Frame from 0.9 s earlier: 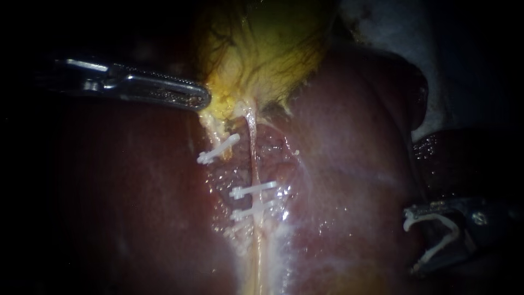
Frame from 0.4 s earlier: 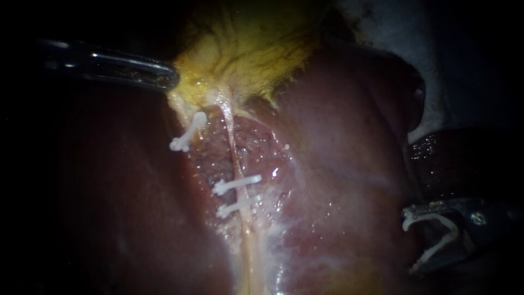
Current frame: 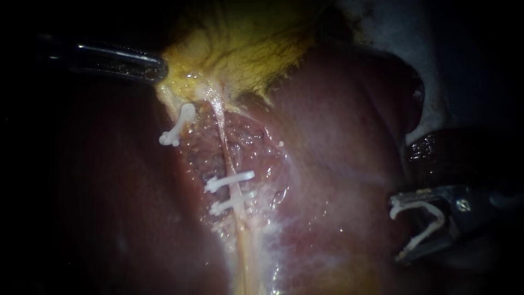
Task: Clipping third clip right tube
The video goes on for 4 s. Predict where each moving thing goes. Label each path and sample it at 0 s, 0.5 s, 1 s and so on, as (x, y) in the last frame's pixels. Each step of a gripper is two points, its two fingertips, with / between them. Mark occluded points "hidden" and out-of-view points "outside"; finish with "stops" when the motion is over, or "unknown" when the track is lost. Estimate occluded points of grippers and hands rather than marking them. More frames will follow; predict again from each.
white surgical clip: (419, 225) (367, 196) (325, 164) (287, 139) (265, 142) (241, 147) (221, 150) (215, 155) (209, 154)
right gripper: (391, 199)/(395, 261) (336, 175)/(343, 234) (296, 145)/(301, 195) (260, 123)/(264, 164) (239, 134)/(242, 167) (213, 141)/(217, 168) (193, 145)/(198, 169) (185, 150)/(190, 170) (178, 156)/(183, 166)

